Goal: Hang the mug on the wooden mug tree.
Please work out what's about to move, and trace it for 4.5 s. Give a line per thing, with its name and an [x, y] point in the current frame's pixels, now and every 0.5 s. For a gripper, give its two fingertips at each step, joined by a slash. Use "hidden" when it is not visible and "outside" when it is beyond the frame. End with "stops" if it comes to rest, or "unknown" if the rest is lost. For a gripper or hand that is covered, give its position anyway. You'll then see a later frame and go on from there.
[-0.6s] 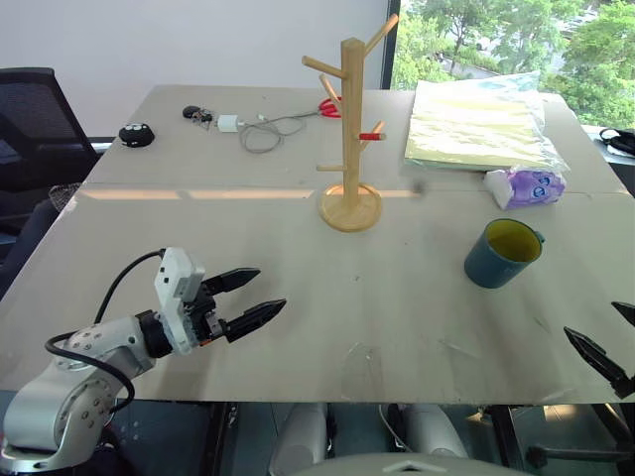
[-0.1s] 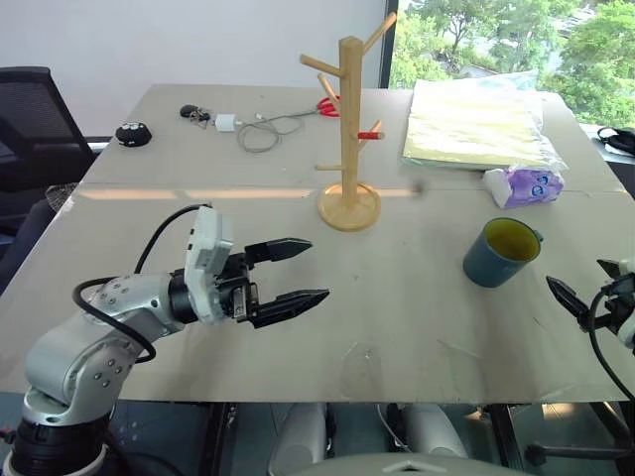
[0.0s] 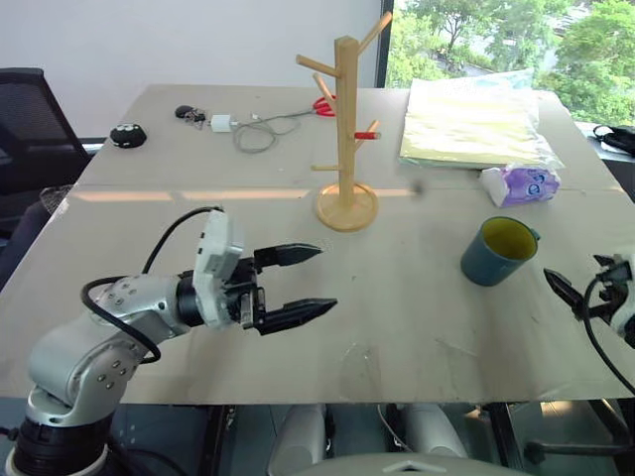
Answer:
teal mug with yellow interior: [500, 251] [495, 249] [489, 248] [490, 230] [455, 200] [379, 168] [351, 162] [343, 171] [347, 178] [344, 180]
left gripper: [322, 250]/[337, 300] [324, 260]/[337, 317] [325, 271]/[337, 333] [305, 252]/[325, 308] [274, 240]/[295, 292] [226, 236]/[246, 285] [204, 241]/[226, 288] [205, 252]/[230, 294] [212, 268]/[242, 300] [216, 272]/[247, 302]
right gripper: [593, 255]/[544, 269] [568, 246]/[521, 258] [542, 238]/[499, 248] [514, 222]/[498, 228] [465, 188]/[461, 194] [383, 150]/[381, 156] [356, 144]/[354, 150] [392, 182]/[385, 193] [466, 241]/[451, 260] [516, 265]/[488, 297]

